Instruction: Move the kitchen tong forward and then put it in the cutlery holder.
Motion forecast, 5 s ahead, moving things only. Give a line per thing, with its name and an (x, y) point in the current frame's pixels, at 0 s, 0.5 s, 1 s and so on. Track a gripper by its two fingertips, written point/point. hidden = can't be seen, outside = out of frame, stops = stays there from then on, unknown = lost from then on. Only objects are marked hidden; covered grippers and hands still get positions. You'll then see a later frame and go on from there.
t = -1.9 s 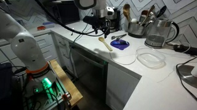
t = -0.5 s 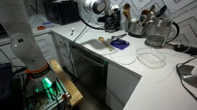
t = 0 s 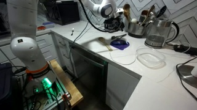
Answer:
metal kitchen tongs: (119, 37) (119, 37) (119, 37) (118, 37) (117, 36) (111, 33) (106, 30) (101, 28) (95, 30) (89, 33) (85, 36)
gripper: (122, 31)/(116, 30) (125, 33)/(118, 31) (127, 35)/(121, 34) (125, 37)/(121, 35) (122, 37)/(121, 36) (121, 35)/(120, 35) (114, 32)/(113, 32) (102, 31)/(101, 30) (87, 31)/(86, 31) (86, 31)/(85, 31) (88, 37)/(87, 36)

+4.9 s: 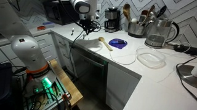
metal kitchen tongs: (85, 35) (86, 39) (86, 41) (86, 41) (86, 41) (86, 41) (86, 41) (86, 41) (86, 41) hidden hidden
gripper: (87, 35)/(87, 35) (88, 38)/(87, 37) (88, 39)/(87, 39) (91, 38)/(86, 38) (92, 36)/(84, 36) (92, 35)/(84, 35) (92, 38)/(85, 37) (91, 38)/(87, 38) (89, 38)/(88, 38) (90, 29)/(89, 29) (94, 8)/(93, 8)

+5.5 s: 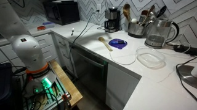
metal kitchen tongs: hidden hidden (116, 2) (131, 5) (138, 6) (140, 10) (140, 12) (140, 15) (139, 17) (138, 20) (138, 22)
gripper: outside outside outside outside outside outside (144, 1)/(143, 1) (144, 6)/(143, 5) (143, 9)/(142, 9) (142, 13)/(141, 13) (141, 15)/(140, 14)

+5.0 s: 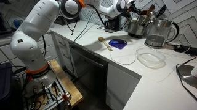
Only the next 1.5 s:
gripper: (141, 15)/(140, 14) (141, 10)/(136, 10) (138, 3)/(130, 6) outside/(120, 3)

